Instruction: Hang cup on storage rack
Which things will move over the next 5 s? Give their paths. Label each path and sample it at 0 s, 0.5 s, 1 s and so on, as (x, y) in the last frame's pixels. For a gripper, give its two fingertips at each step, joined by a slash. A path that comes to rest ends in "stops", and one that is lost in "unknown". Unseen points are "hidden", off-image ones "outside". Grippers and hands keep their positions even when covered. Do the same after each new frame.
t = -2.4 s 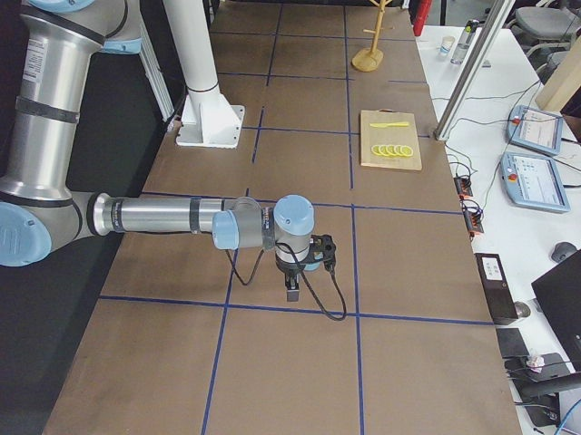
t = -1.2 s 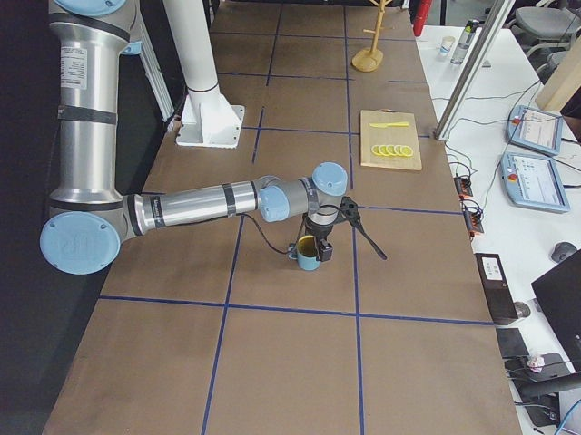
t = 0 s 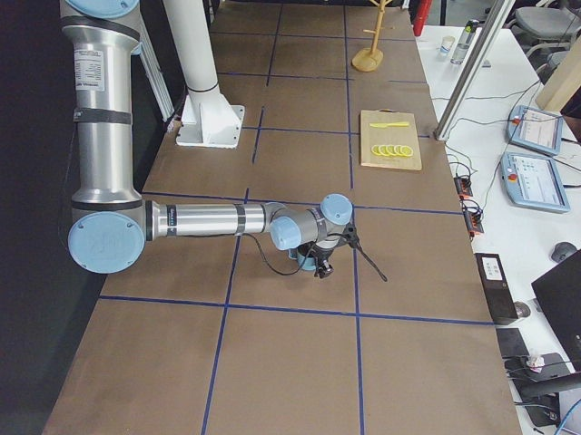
blue cup with yellow inside: (307, 253) (307, 252) (310, 237) (319, 196) (326, 156) (321, 129) (314, 124) (310, 121) stops
robot's right gripper: (308, 256)/(318, 276) (313, 264)/(314, 266) (315, 256)/(315, 257) (327, 214)/(327, 215) (325, 162)/(325, 163) (315, 133)/(315, 133) (308, 125)/(307, 126) (304, 128)/(304, 128) (305, 128)/(304, 130) (314, 113)/(306, 123) (319, 105)/(311, 119)

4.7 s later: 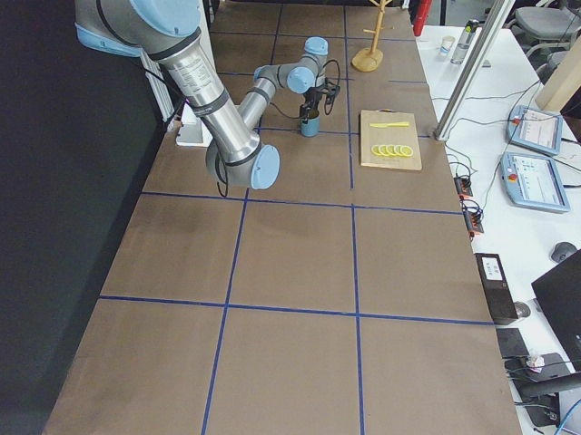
robot's left gripper: outside/(324, 5) outside/(323, 5) outside/(320, 5) outside/(319, 5) outside/(320, 4) outside/(326, 2) outside/(332, 1) (342, 21)/(331, 26) (338, 51)/(324, 57) (328, 78)/(312, 84) (312, 104)/(294, 110)
robot's right gripper: (315, 105)/(306, 118) (326, 115)/(320, 131) (340, 162)/(340, 181) (328, 218)/(334, 242) (291, 266)/(295, 297) (285, 271)/(288, 303) (293, 267)/(295, 298) (298, 263)/(301, 293) stops

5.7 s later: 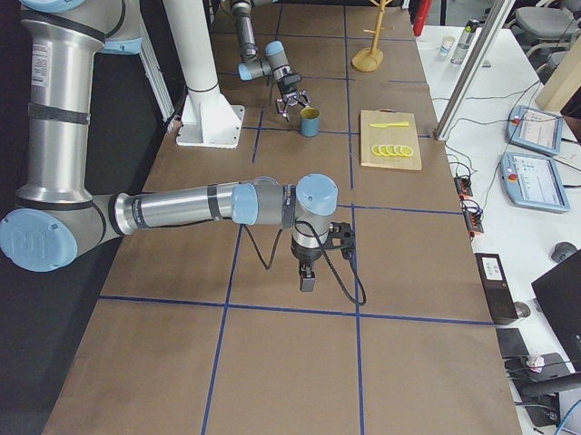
blue cup with yellow inside: (310, 121) (310, 121) (309, 122) (309, 123) (316, 116) (330, 99) (348, 73) (367, 47) (373, 32) (376, 19) (378, 13)
robot's left gripper: (307, 117)/(290, 123) (308, 118)/(291, 124) (307, 119)/(294, 124) (304, 122)/(300, 123) (308, 118)/(305, 119) (317, 109)/(314, 109) (331, 90)/(331, 89) (356, 49)/(358, 48) (365, 28)/(367, 26) (366, 16)/(370, 13) (372, 10)/(375, 6)

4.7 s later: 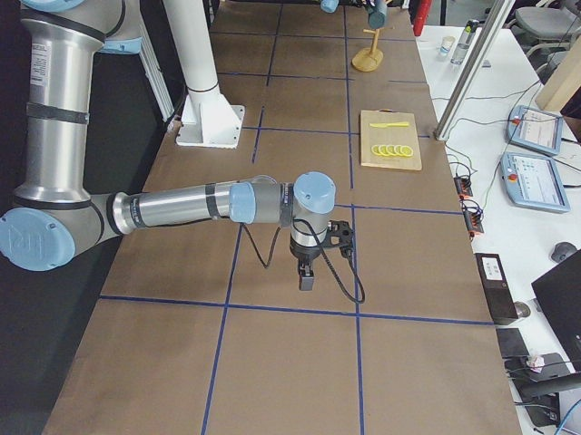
robot's left gripper: (369, 13)/(372, 9) (374, 8)/(377, 4) (375, 9)/(378, 5) (373, 12)/(376, 8) (372, 14)/(375, 11) (371, 16)/(374, 12) (368, 20)/(376, 9) (363, 21)/(375, 5) (352, 24)/(362, 11) (347, 15)/(352, 6) (347, 17)/(347, 12)

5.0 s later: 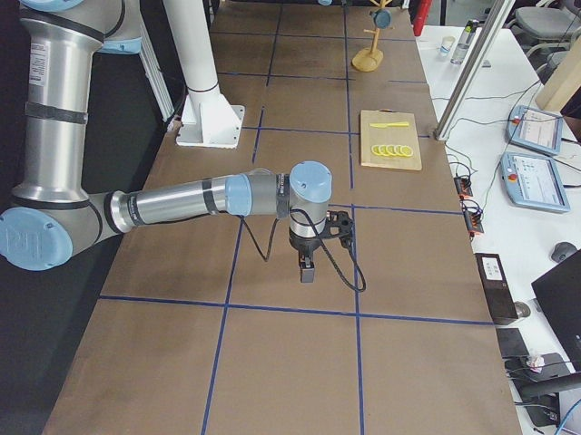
robot's left gripper: (347, 16)/(348, 11) (349, 18)/(345, 19) (355, 15)/(348, 21) (359, 5)/(351, 15) outside/(346, 1) outside outside outside outside stops
robot's right gripper: (302, 251)/(305, 280) (302, 251)/(305, 280) (302, 251)/(305, 280) (302, 251)/(305, 280) (302, 251)/(305, 280) (302, 251)/(305, 280) (301, 252)/(304, 282) (298, 258)/(300, 288) (296, 262)/(298, 292) stops

